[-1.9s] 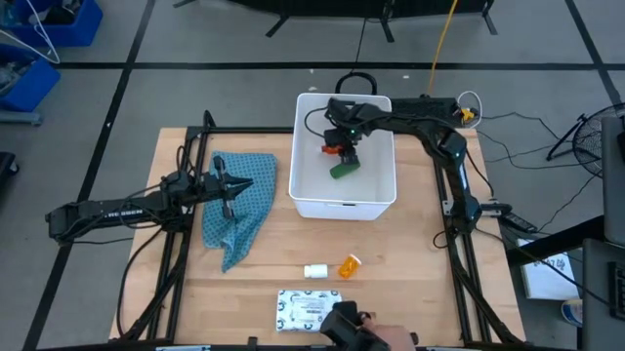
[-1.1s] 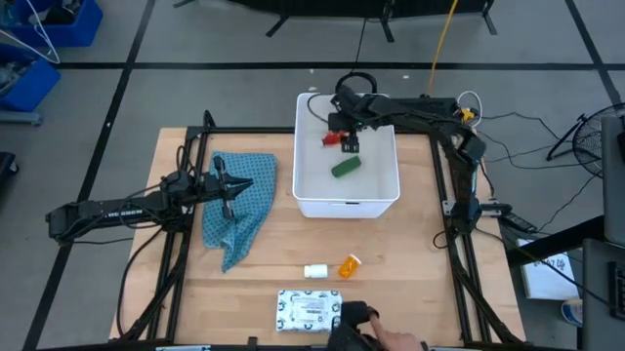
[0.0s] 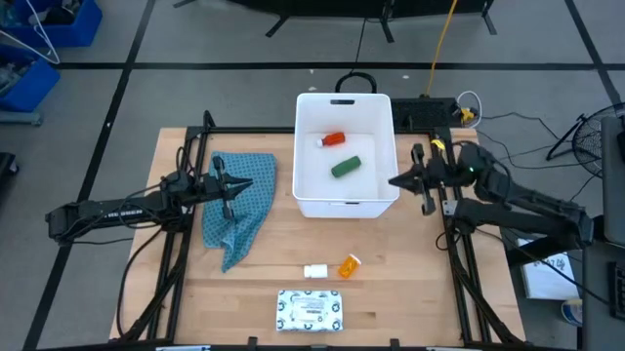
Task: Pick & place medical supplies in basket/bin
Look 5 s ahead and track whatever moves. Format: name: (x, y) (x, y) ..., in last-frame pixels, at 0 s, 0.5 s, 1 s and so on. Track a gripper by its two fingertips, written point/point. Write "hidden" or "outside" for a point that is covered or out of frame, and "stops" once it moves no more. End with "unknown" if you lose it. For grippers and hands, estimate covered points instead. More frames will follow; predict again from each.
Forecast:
white pill bottle: (315, 271) (315, 271) (315, 271) (315, 271) (315, 271) (315, 271) (315, 271) (315, 271) (315, 275) (310, 261) (261, 201)
robot's left gripper: (253, 180)/(253, 182) (253, 180)/(253, 182) (253, 181)/(254, 183) (259, 178)/(259, 181) (293, 222)/(293, 225) (310, 249)/(308, 270) (317, 261)/(315, 283) (319, 259)/(318, 281) (318, 271)/(316, 282) (313, 254)/(309, 267) (263, 196)/(264, 209)
robot's right gripper: (391, 180)/(391, 180) (393, 210)/(393, 210) (389, 206)/(389, 206) (391, 210)/(391, 210) stops

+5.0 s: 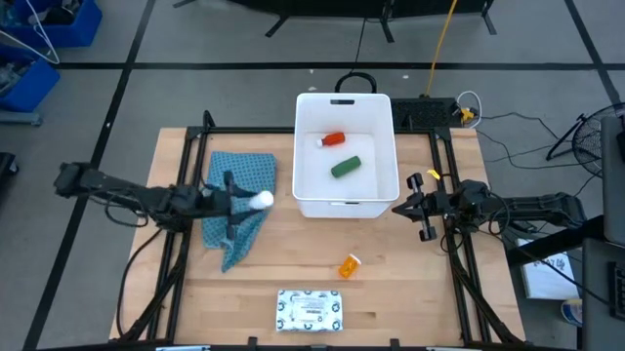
green bandage roll: (346, 167) (346, 167) (346, 167) (346, 167) (346, 167) (346, 167) (346, 167) (348, 172) (352, 182) stops
white pill bottle: (261, 201) (252, 192) (287, 156) (318, 130) (329, 142) (340, 153) (348, 165) (345, 175) (344, 187) (334, 191) (331, 192)
robot's left gripper: (263, 196)/(264, 209) (253, 188)/(255, 200) (254, 153)/(259, 166) (321, 129)/(324, 140) (333, 153)/(334, 163) (334, 152)/(334, 162) (341, 163)/(340, 172) (336, 171)/(335, 180) (337, 186)/(337, 194) (332, 188)/(333, 201) (329, 156)/(326, 176)
robot's right gripper: (392, 210)/(392, 210) (392, 210)/(392, 210) (392, 199)/(392, 199) (397, 191)/(397, 191) stops

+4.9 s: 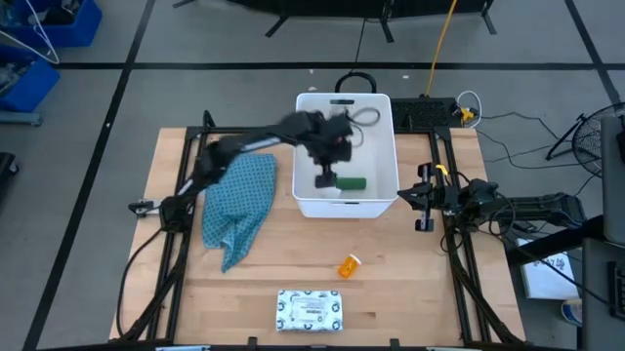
white pill bottle: (332, 192) (328, 192) (323, 193) (318, 194) (317, 194) (318, 194) stops
robot's left gripper: (335, 163)/(334, 183) (283, 159)/(283, 160) (258, 181)/(257, 181) (245, 184)/(245, 184) (245, 188)/(245, 188) (245, 182)/(245, 185) (246, 184)/(246, 186) stops
robot's right gripper: (398, 193)/(398, 193) (396, 194)/(396, 194) (395, 195)/(395, 195) (393, 196)/(393, 196) (395, 198)/(395, 198) (378, 199)/(378, 199) (344, 248)/(340, 239) (346, 269)/(336, 250) (356, 272)/(344, 256) (356, 274)/(344, 261) (350, 270)/(344, 261)

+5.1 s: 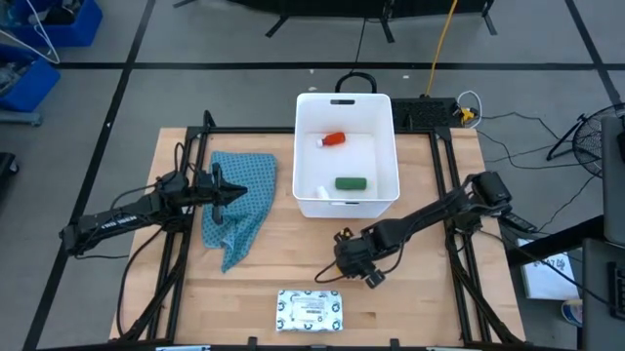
orange pill bottle: (346, 264) (361, 241) (412, 208) (416, 209) (414, 204) (394, 175) (353, 136) (334, 136) (340, 150) stops
robot's right gripper: (350, 271)/(343, 261) (357, 250)/(351, 238) (406, 215)/(403, 201) (412, 217)/(409, 205) (414, 217)/(411, 204) (387, 183)/(388, 170) (350, 140)/(352, 130) (334, 143)/(335, 134) (345, 158)/(345, 150) (351, 167)/(350, 160) (347, 151)/(347, 136)

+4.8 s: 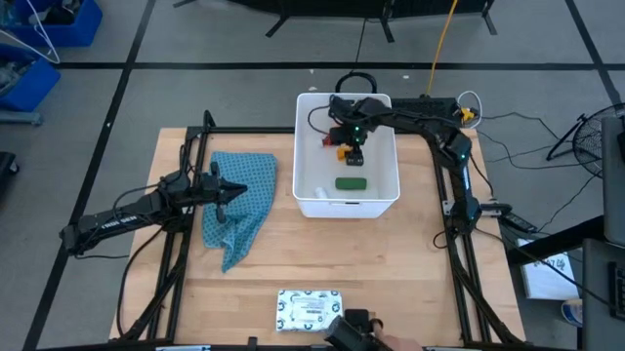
patterned pack of wipes: (310, 310) (310, 310) (310, 310) (310, 310) (310, 310) (310, 310) (310, 310) (310, 310) (310, 310) (306, 308) (262, 282)
robot's left gripper: (247, 187)/(247, 189) (247, 187)/(248, 189) (247, 186)/(247, 188) (245, 179)/(246, 181) (246, 180)/(246, 182) (248, 215)/(248, 218) (260, 261)/(259, 264) (282, 294)/(274, 309) (290, 297)/(281, 311) (284, 303)/(284, 304) (253, 272)/(253, 272)
robot's right gripper: (348, 158)/(348, 145) (342, 149)/(341, 140) (375, 193)/(375, 193) (385, 207)/(385, 207) (391, 219)/(391, 219) stops

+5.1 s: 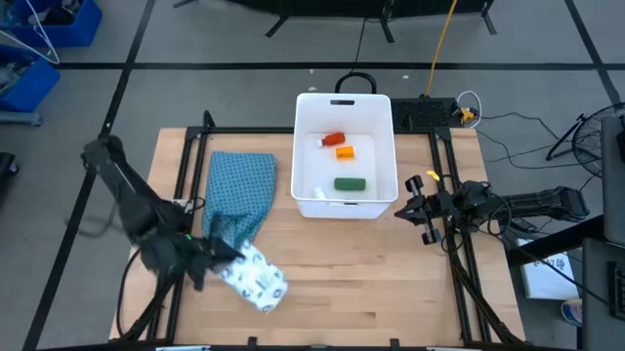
green bandage roll: (350, 184) (350, 184) (350, 184) (350, 184) (350, 184) (350, 184) (350, 184) (350, 184) (350, 184) (359, 191) (362, 193)
patterned pack of wipes: (251, 276) (233, 211) (235, 199) (242, 218) (248, 196) (285, 144) (329, 126) (327, 137) (319, 152) (332, 176) (331, 178)
robot's left gripper: (246, 260)/(246, 261) (213, 178)/(213, 178) (222, 188)/(222, 188) (223, 195)/(223, 195) (214, 182)/(214, 182) (278, 120)/(278, 120) (332, 102)/(332, 102) (319, 116)/(319, 116) (317, 132)/(317, 132) (321, 154)/(321, 154) (317, 160)/(317, 161)

